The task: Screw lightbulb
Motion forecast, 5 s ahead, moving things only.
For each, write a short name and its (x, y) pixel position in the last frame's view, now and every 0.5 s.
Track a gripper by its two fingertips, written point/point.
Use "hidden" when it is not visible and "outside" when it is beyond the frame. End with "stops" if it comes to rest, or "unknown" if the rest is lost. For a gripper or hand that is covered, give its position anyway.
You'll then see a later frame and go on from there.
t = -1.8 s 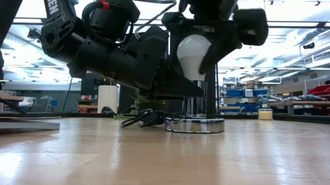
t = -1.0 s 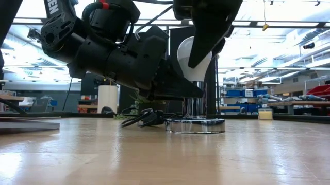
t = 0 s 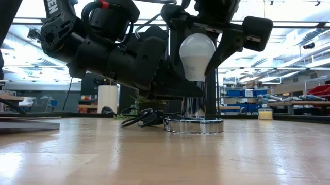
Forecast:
robot's right gripper: (203, 75)/(175, 65) (202, 53)/(176, 54) (200, 59)/(187, 60) (190, 63)/(184, 70) (201, 66)/(176, 63) (204, 70)/(173, 60) (195, 48)/(174, 55) (197, 59)/(187, 65) (186, 70)/(180, 74) (196, 76)/(170, 68) (198, 72)/(165, 62)

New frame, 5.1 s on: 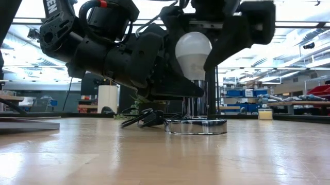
robot's right gripper: (202, 70)/(165, 60) (186, 60)/(181, 64) (182, 67)/(186, 74) (225, 88)/(214, 83) (237, 90)/(226, 87) (233, 76)/(226, 86) (197, 70)/(194, 78) (211, 96)/(211, 92) (209, 83)/(204, 88) (189, 77)/(187, 80) (226, 85)/(224, 84)

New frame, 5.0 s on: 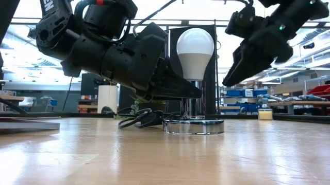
white light bulb: (195, 54) (200, 55) (199, 58) (207, 57) (223, 55) (249, 80) (263, 104) (268, 114) stops
robot's left gripper: (194, 98)/(200, 96) (194, 98)/(200, 95) (194, 97)/(200, 94) (193, 96)/(201, 93) (192, 80)/(201, 77) (174, 70)/(179, 66) (145, 49)/(145, 45) (119, 61)/(114, 60) (103, 76)/(98, 77) (90, 73)/(86, 70) (85, 70)/(84, 70)
robot's right gripper: (226, 85)/(224, 84) (200, 80)/(196, 84) (193, 75)/(191, 79) (190, 71)/(189, 75) (207, 51)/(206, 58) (251, 94)/(254, 100) (270, 115)/(275, 117) (276, 124)/(280, 125) (266, 89)/(270, 97) (242, 35)/(241, 47) (240, 28)/(237, 38)

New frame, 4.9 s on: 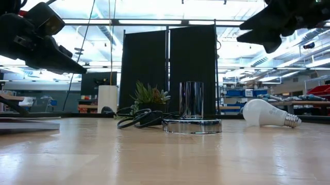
robot's left gripper: (86, 70)/(84, 69) (81, 72)/(80, 72) (70, 87)/(70, 87) (68, 92)/(68, 92) (70, 88)/(69, 88) (70, 72)/(70, 71) (68, 62)/(67, 62) (71, 48)/(71, 47) (71, 39)/(70, 39) (71, 38)/(70, 37) (71, 33)/(71, 32)
robot's right gripper: (240, 29)/(237, 40) (246, 35)/(242, 40) (256, 51)/(256, 52) (253, 69)/(252, 70) (254, 71)/(253, 72) (262, 68)/(260, 68) (267, 42)/(265, 44) (273, 33)/(271, 35) (275, 32)/(273, 34) stops

